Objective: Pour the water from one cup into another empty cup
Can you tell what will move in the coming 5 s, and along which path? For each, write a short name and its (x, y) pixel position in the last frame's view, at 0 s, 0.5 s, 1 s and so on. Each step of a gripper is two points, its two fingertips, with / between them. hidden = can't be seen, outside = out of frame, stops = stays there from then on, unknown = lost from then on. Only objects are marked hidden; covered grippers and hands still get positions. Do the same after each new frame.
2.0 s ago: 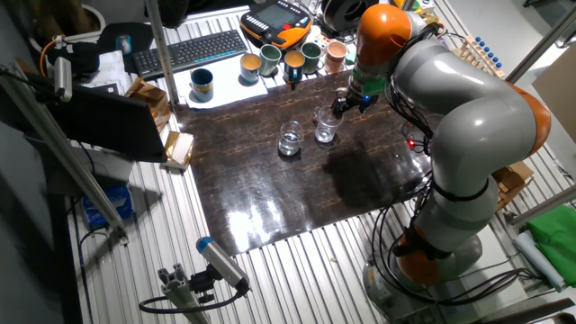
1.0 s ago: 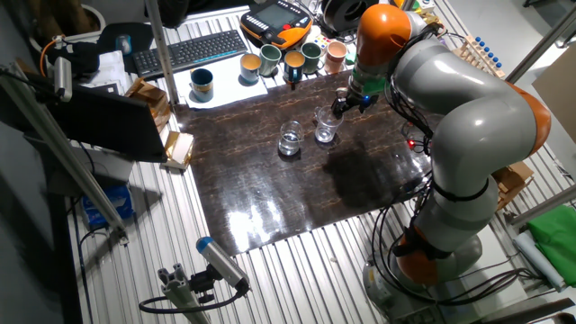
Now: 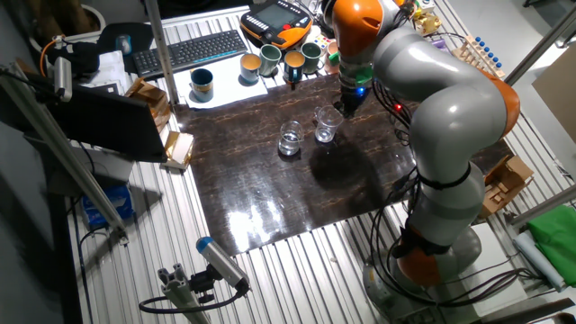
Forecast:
gripper: (346, 117)/(349, 115) (347, 116)/(347, 116) (347, 116)/(347, 116) (347, 117)/(347, 117) (345, 116)/(345, 116) (326, 114)/(326, 114) (310, 119)/(310, 119) (299, 123)/(304, 121) (295, 124)/(307, 121) (293, 128)/(304, 124) (294, 131)/(304, 128)

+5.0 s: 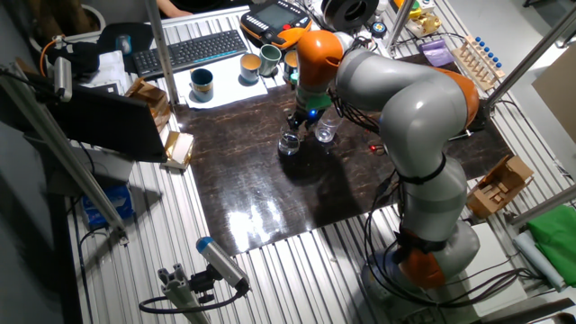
clear glass tumbler: (291, 139) (291, 139) (291, 139) (291, 138) (291, 137) (297, 131) (308, 124) (324, 118) (337, 115) stops
gripper: (294, 130)/(305, 127) (295, 132)/(304, 129) (297, 131)/(301, 131) (299, 131)/(299, 131) (299, 130)/(299, 129) (303, 124)/(303, 124) (318, 118)/(318, 118) (334, 110)/(334, 110) (347, 109)/(347, 109) stops

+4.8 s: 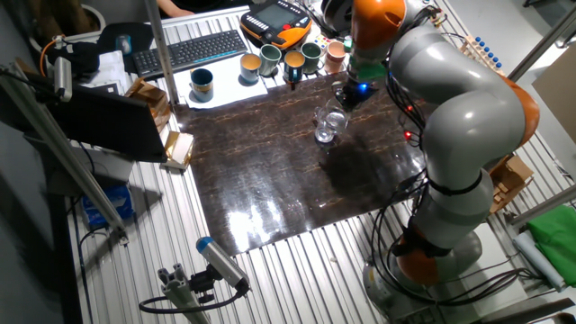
clear glass tumbler: (336, 115) (341, 112) (349, 107) (359, 99) (361, 95) (362, 95) hidden hidden hidden hidden hidden
gripper: (347, 110)/(347, 110) (347, 109)/(348, 109) (360, 98)/(361, 98) (369, 90)/(370, 89) (368, 88)/(369, 87) (366, 87)/(366, 86) (363, 87)/(363, 86) (359, 88)/(360, 88) (355, 90)/(356, 90) stops

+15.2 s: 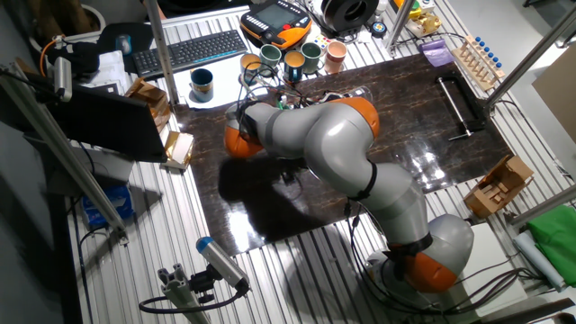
gripper: (345, 98)/(345, 97) (348, 95)/(348, 95) (352, 93)/(353, 93) (358, 93)/(358, 92) (362, 92)/(362, 91) (364, 92)/(364, 91) (367, 92)/(367, 92) (368, 92)/(369, 92) (369, 94)/(369, 94) (367, 96)/(368, 96) (370, 102)/(370, 102)

